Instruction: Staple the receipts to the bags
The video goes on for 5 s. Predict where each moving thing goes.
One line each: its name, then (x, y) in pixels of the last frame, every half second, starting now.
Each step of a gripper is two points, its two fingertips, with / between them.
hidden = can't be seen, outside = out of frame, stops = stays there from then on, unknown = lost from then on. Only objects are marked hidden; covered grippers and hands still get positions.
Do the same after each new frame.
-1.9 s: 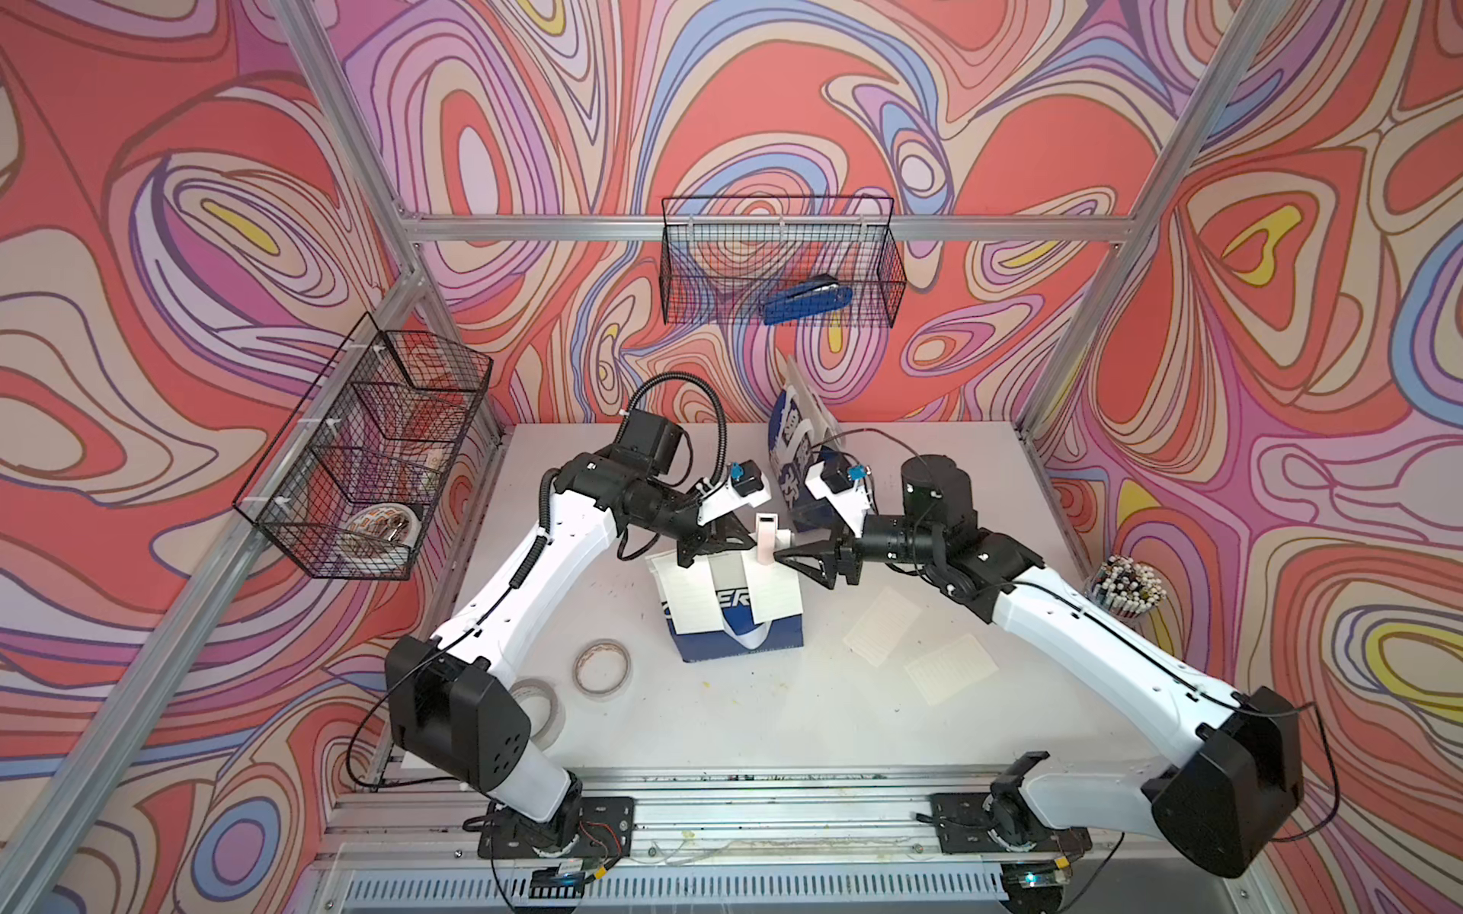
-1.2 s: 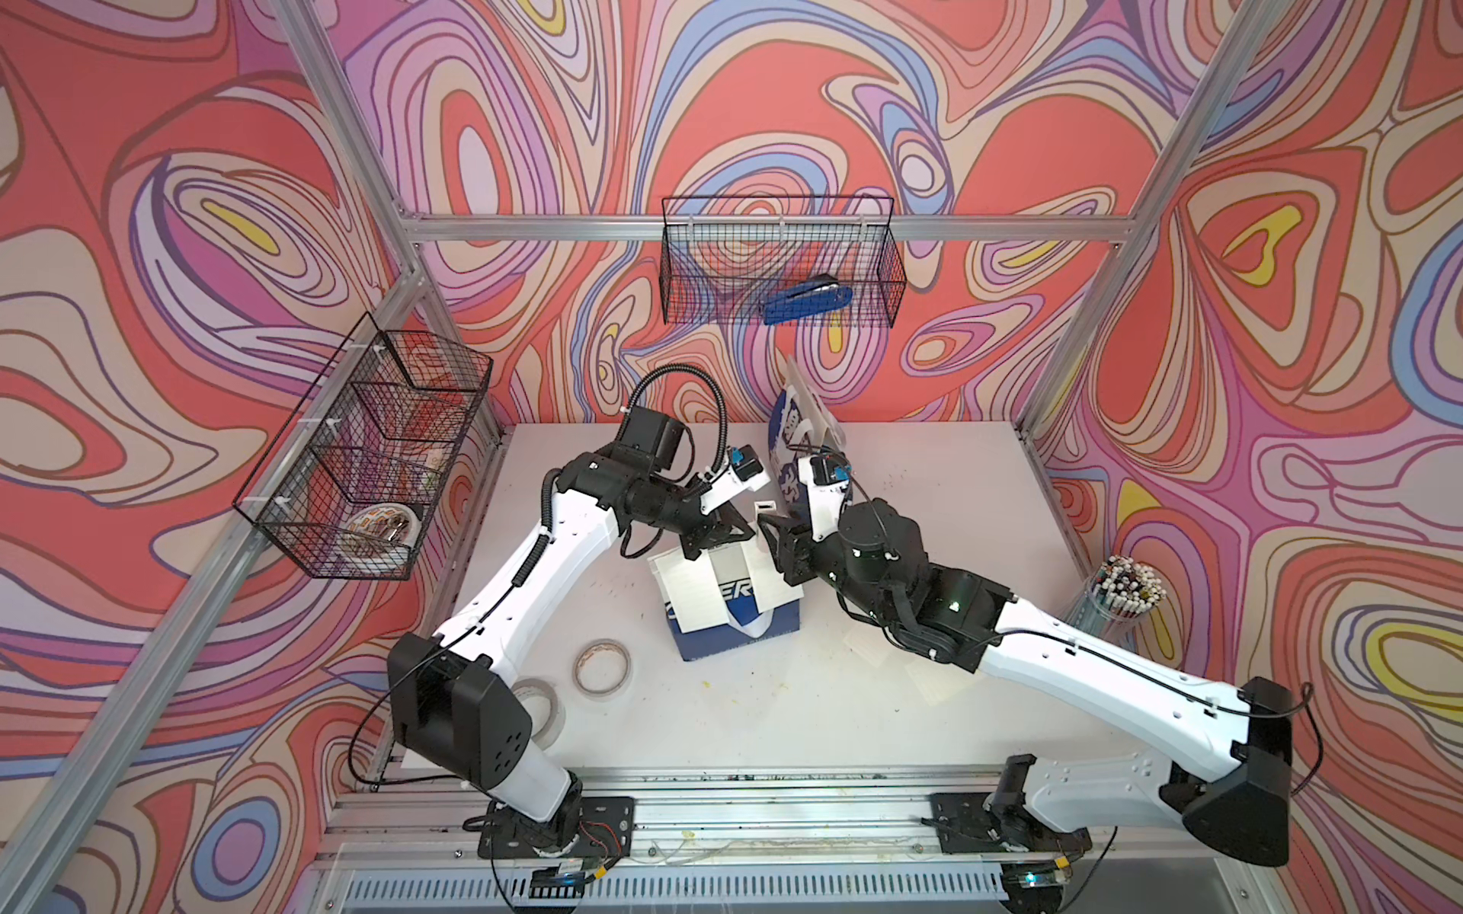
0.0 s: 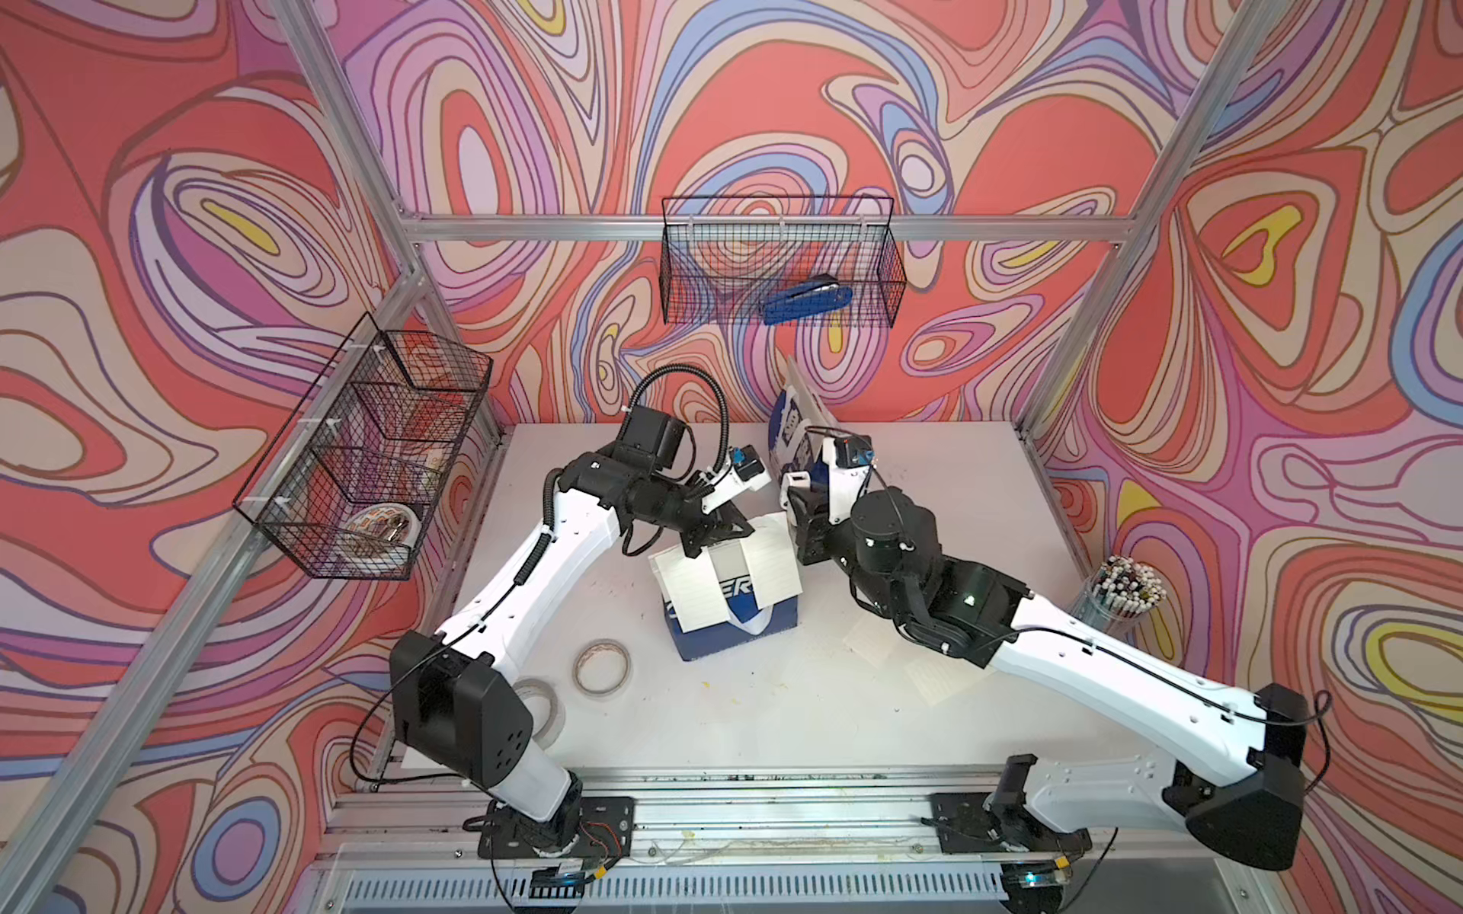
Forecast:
blue and white bag with Latin letters: (727, 592) (697, 594) (693, 592) (676, 564) (649, 523) (649, 522) (649, 526) (649, 526) (649, 526) (657, 518) (675, 497)
blue and white bag with Chinese characters: (807, 455) (807, 455) (807, 455) (807, 455) (807, 455) (807, 455) (807, 455) (813, 462) (833, 461) (829, 462) (809, 499)
small pink stapler: (795, 491) hidden (830, 672) stops
robot's left gripper: (749, 530)/(750, 531) (721, 541)/(721, 542) (717, 536)/(717, 537) (693, 507)/(694, 508) (667, 462)/(667, 463) (649, 423)/(674, 469) (617, 429)/(667, 469) (595, 431)/(641, 471) (632, 458)/(648, 488) (653, 464)/(653, 464) (673, 425)/(674, 426)
robot's right gripper: (793, 489)/(808, 486) (834, 552)/(848, 552) (825, 659)/(839, 661) (815, 647)/(846, 650) (825, 542)/(865, 540) (819, 450)/(857, 441) (807, 432)/(827, 427) (833, 443)/(834, 442) (866, 439)/(867, 438) (872, 430)/(873, 429) (860, 469)/(861, 468)

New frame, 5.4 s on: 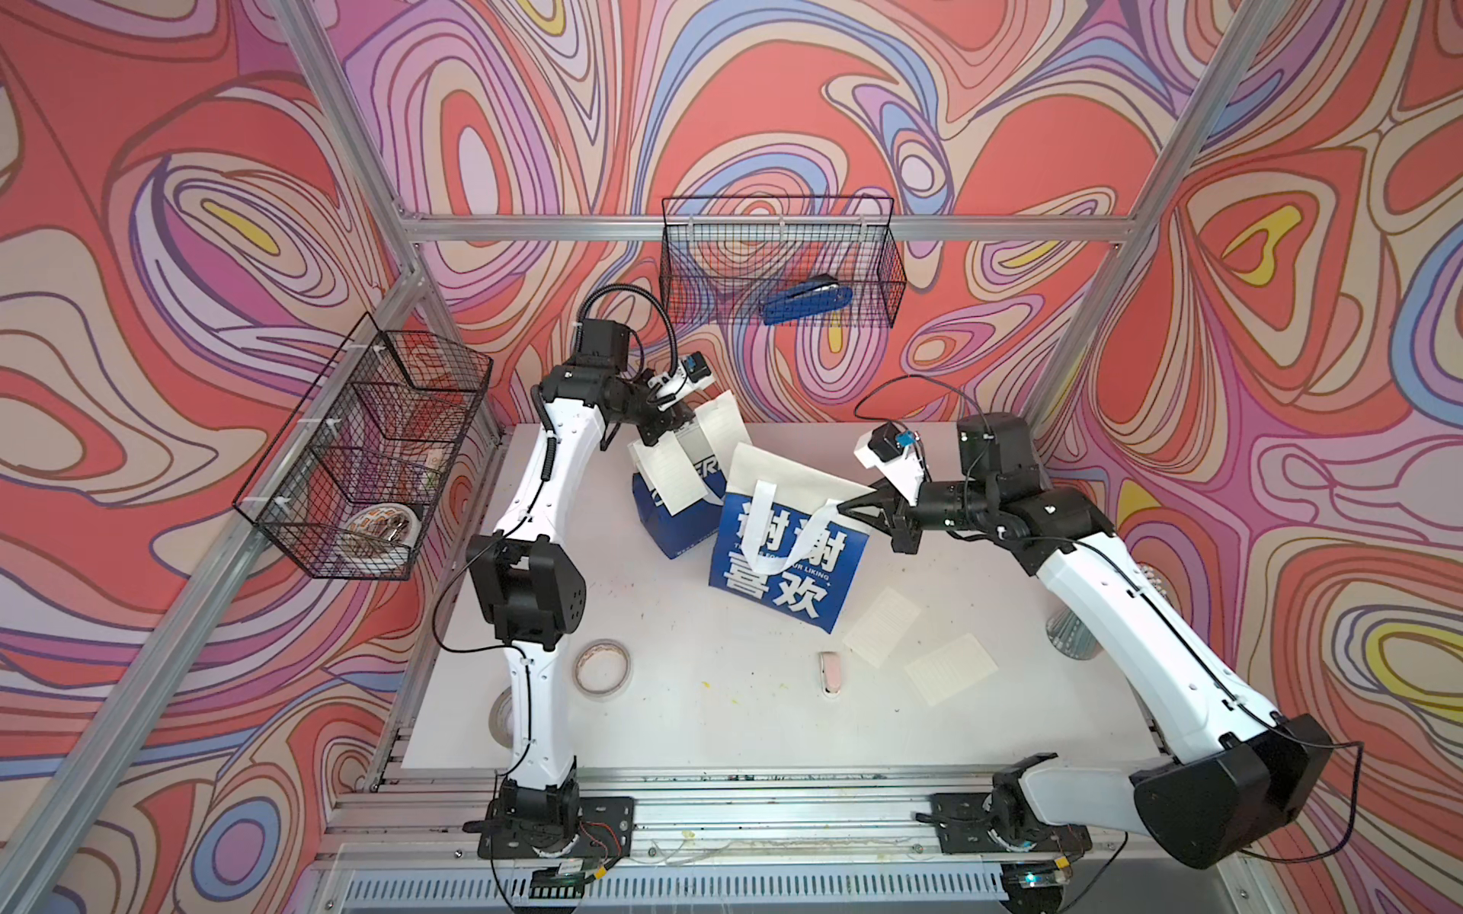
blue and white bag with Chinese characters: (791, 539) (763, 574) (738, 604) (736, 606) stops
white paper receipt: (880, 626) (880, 626) (880, 626) (880, 626) (880, 626) (880, 626) (878, 625) (879, 621) (907, 603) (867, 570) (803, 530)
robot's left gripper: (692, 414)/(693, 415) (702, 402)/(711, 420) (680, 378)/(701, 416) (635, 453)/(676, 492) (607, 519)/(663, 546) (549, 518)/(618, 529) (531, 522)/(601, 529) (537, 524)/(606, 534) (542, 527)/(612, 539) (568, 466)/(629, 461) (673, 459)/(711, 463)
robot's right gripper: (838, 508)/(839, 507) (776, 555)/(776, 554) (775, 570)/(775, 558) (802, 527)/(838, 482) (899, 553)/(945, 596) (877, 589)/(901, 644) (865, 596)/(878, 647) (884, 602)/(899, 630) (918, 600)/(928, 612) (895, 532)/(904, 538) (775, 492)/(784, 489)

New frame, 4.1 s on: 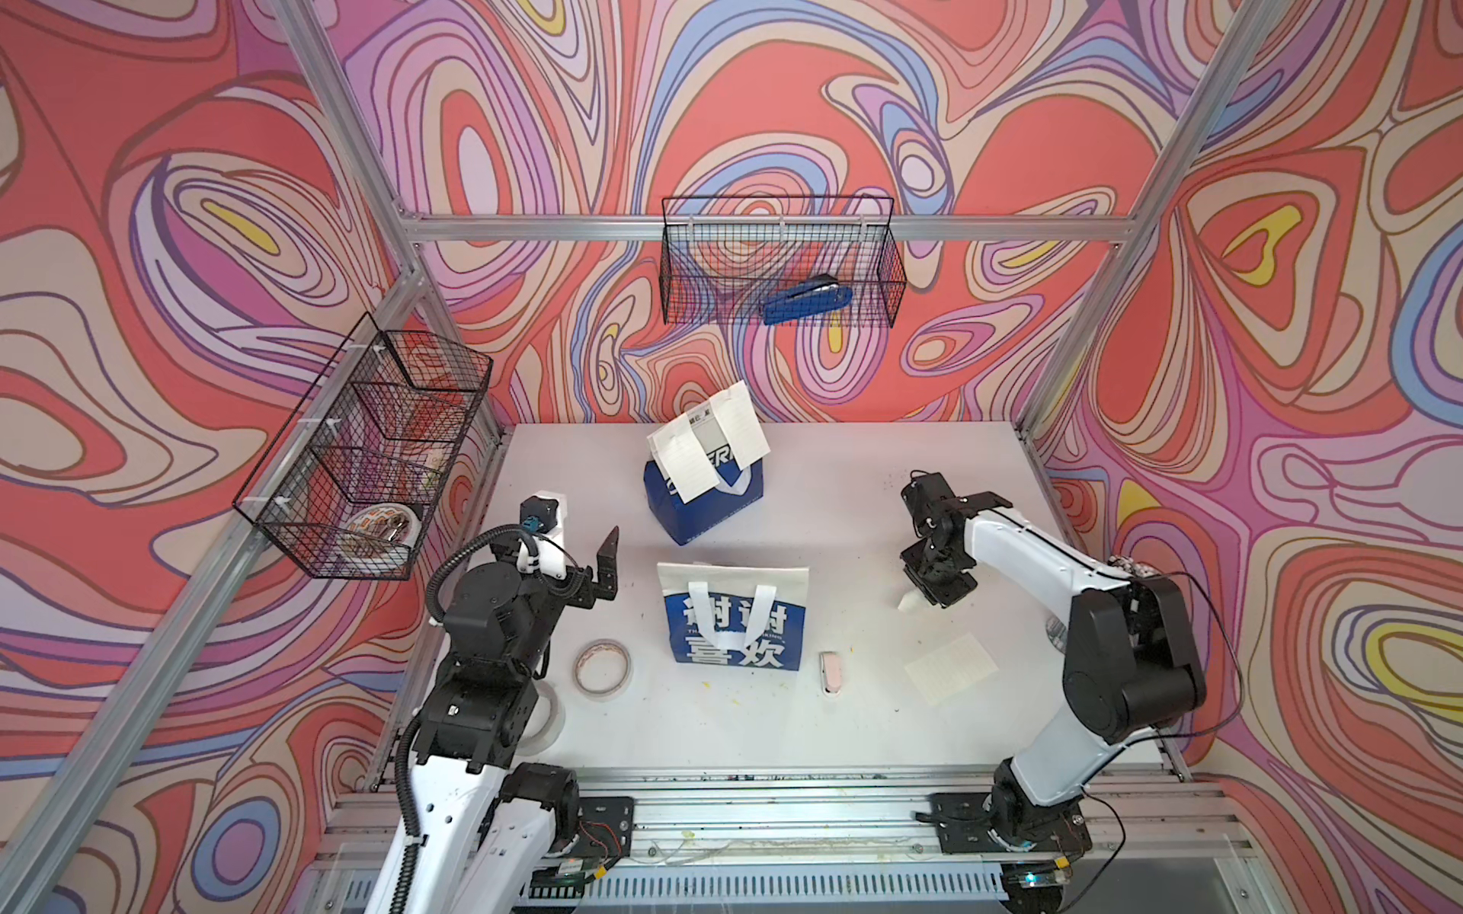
white paper receipt: (914, 599) (850, 559) (786, 520) (744, 496) (736, 496) (731, 521) (729, 562) (720, 575) (713, 589) (711, 598) (709, 608)
robot's left gripper: (543, 516)/(613, 528) (601, 462)/(653, 455) (687, 461)/(720, 474) (701, 474)/(727, 496) (721, 488)/(722, 488) (715, 524)/(716, 524) (705, 572)/(705, 573) (699, 574)/(699, 575) (663, 521)/(700, 587) (654, 510)/(680, 536) (654, 547)/(683, 586)
robot's right gripper: (923, 586)/(934, 599) (860, 510)/(870, 514) (756, 498)/(763, 494) (735, 518)/(740, 512) (727, 524)/(732, 517) (762, 560)/(780, 506) (742, 570)/(742, 536) (727, 587)/(725, 576) (715, 582)/(715, 581) (710, 582)/(710, 581) (705, 592)/(705, 592)

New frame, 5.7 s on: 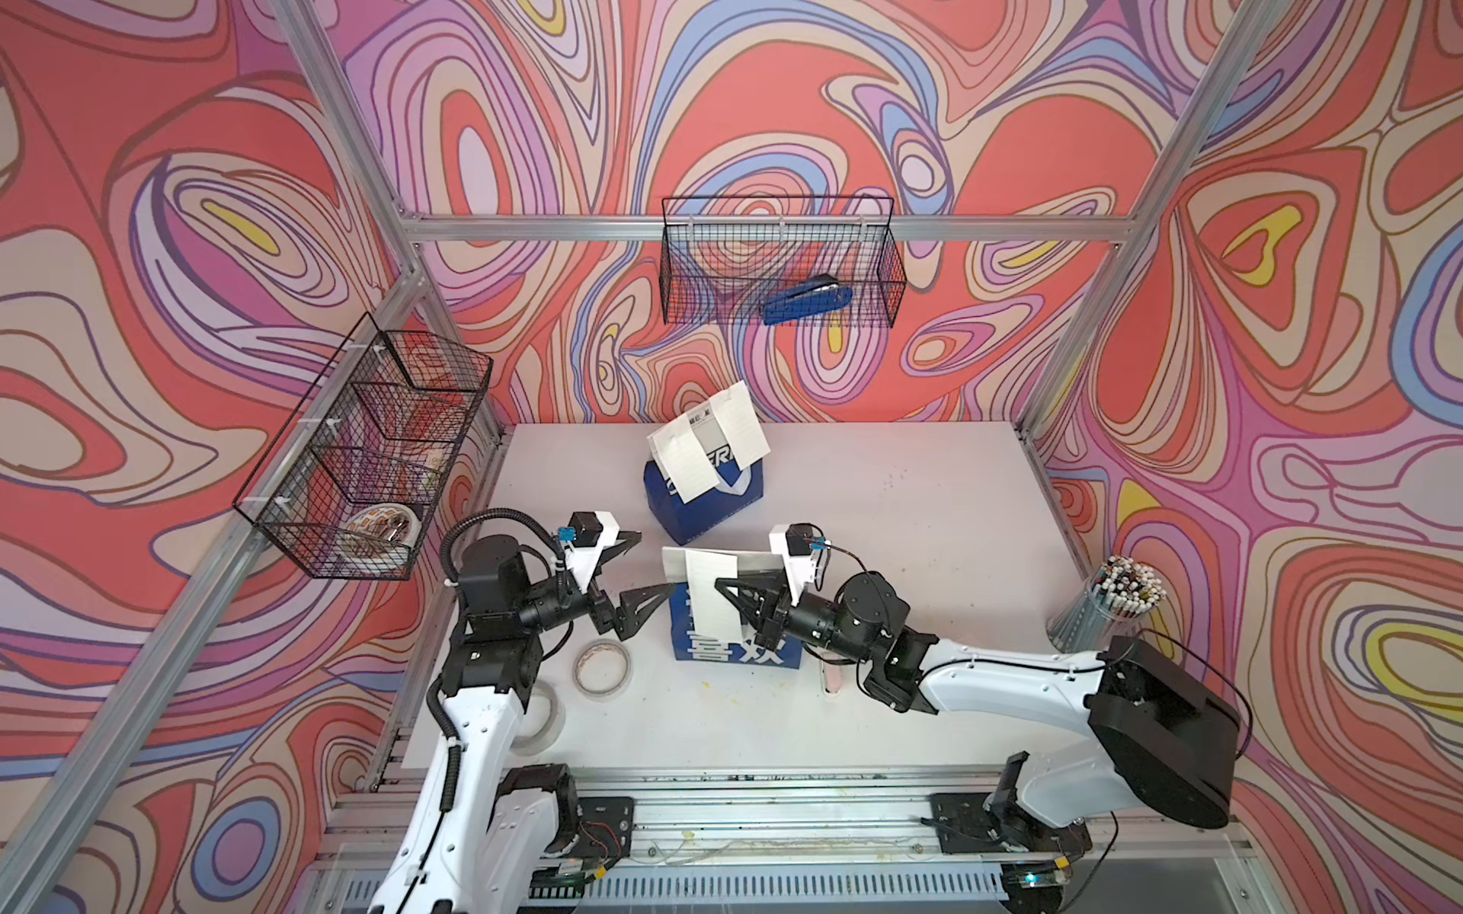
blue and white bag with Chinese characters: (734, 608) (734, 606) (734, 606) (738, 603) (741, 603) (741, 601) (741, 601) (738, 587) (734, 578) stops
white paper receipt: (713, 594) (710, 593) (709, 592) (697, 592) (695, 592) (697, 592) (697, 590) (699, 571) stops
robot's left gripper: (640, 537)/(672, 584) (662, 522)/(679, 562) (683, 533)/(690, 561) (683, 549)/(688, 567) (684, 557)/(686, 563) (682, 549)/(687, 568) (686, 558)/(686, 559) (682, 538)/(682, 539) stops
robot's right gripper: (717, 582)/(717, 582) (708, 578)/(709, 577) (709, 576)/(709, 575) (700, 573)/(701, 572) (699, 577)/(700, 576) (699, 573)/(700, 573) (701, 572)/(702, 571) (767, 561)/(797, 554) (830, 662)/(869, 665) (811, 658)/(836, 659) (816, 654)/(843, 654)

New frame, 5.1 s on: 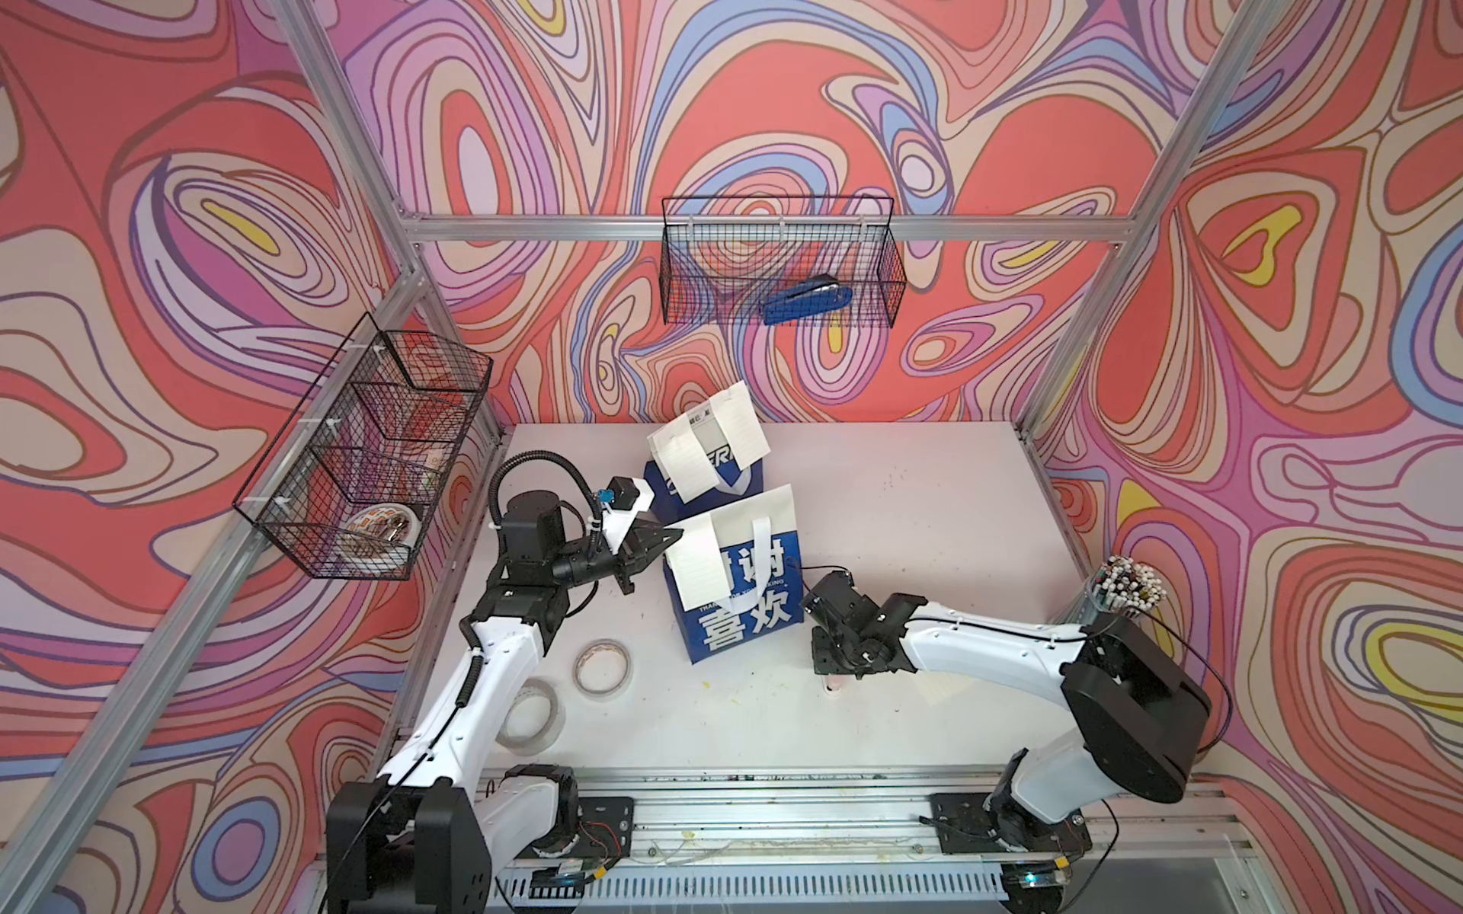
blue and white bag with Chinese characters: (734, 576) (741, 576) (765, 573) (778, 569) stops
small pink stapler: (830, 670) (834, 656) (802, 550) (780, 507) (766, 505) (764, 509) (766, 513) stops
white paper receipt: (697, 562) (702, 562) (741, 562) (759, 565) stops
robot's left gripper: (680, 531)/(681, 532) (687, 531)/(687, 532) (725, 528)/(726, 529) (749, 530)/(750, 531) stops
robot's right gripper: (817, 655)/(844, 655) (824, 641)/(840, 641) (799, 529)/(814, 526) (744, 500)/(757, 492) (749, 500)/(763, 492) (747, 502)/(761, 494) (751, 507)/(765, 499) stops

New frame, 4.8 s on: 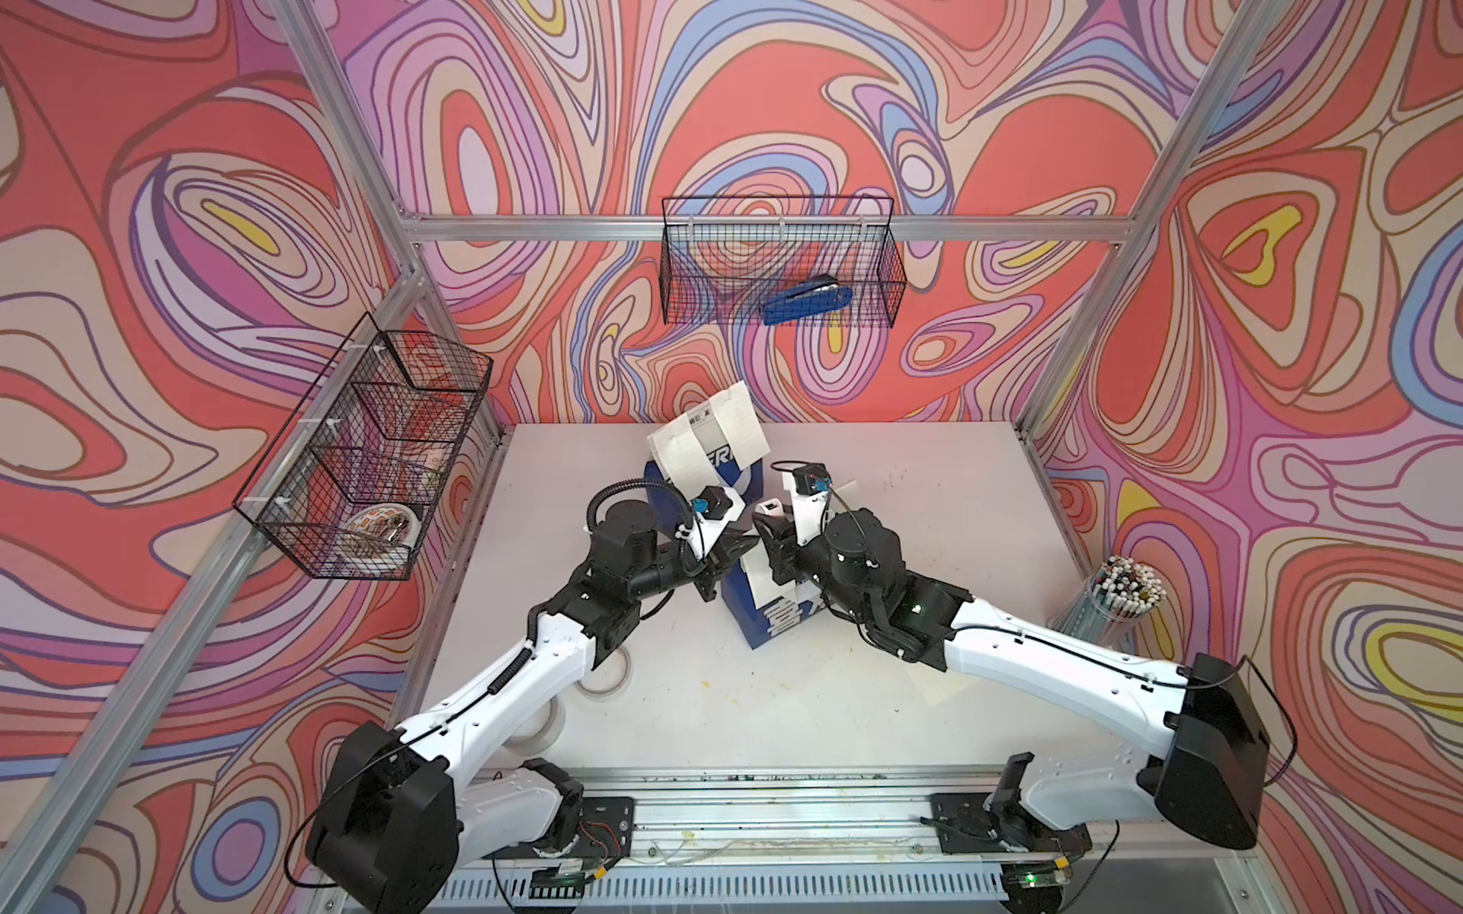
blue and white bag with Chinese characters: (786, 567) (789, 567) (794, 570) (809, 578) (829, 595) (836, 602) (837, 603) (835, 603) (831, 601) stops
small pink stapler: (770, 516) (773, 521) (780, 530) (790, 539) (802, 550) (806, 551) (807, 549) (808, 548) (803, 540) (797, 530) (794, 529)
white paper receipt: (766, 574) (766, 574) (773, 575) (783, 583) (793, 593) (795, 596) (795, 596) (797, 594) (795, 587) stops
robot's left gripper: (757, 537)/(758, 538) (759, 537)/(760, 538) (764, 538)/(765, 539) (775, 547)/(776, 548) (785, 556)/(785, 558) (788, 554)/(789, 555) (788, 553)/(789, 554) (788, 553)/(788, 554) (784, 543)/(785, 544) stops
robot's right gripper: (753, 516)/(769, 510) (751, 521)/(774, 511) (772, 528)/(809, 501) (811, 532)/(829, 463) (814, 581)/(802, 521) (798, 582)/(793, 538) (794, 571)/(793, 554) (793, 582)/(789, 541) (806, 528)/(836, 485) (781, 539)/(823, 522) (778, 522)/(819, 513)

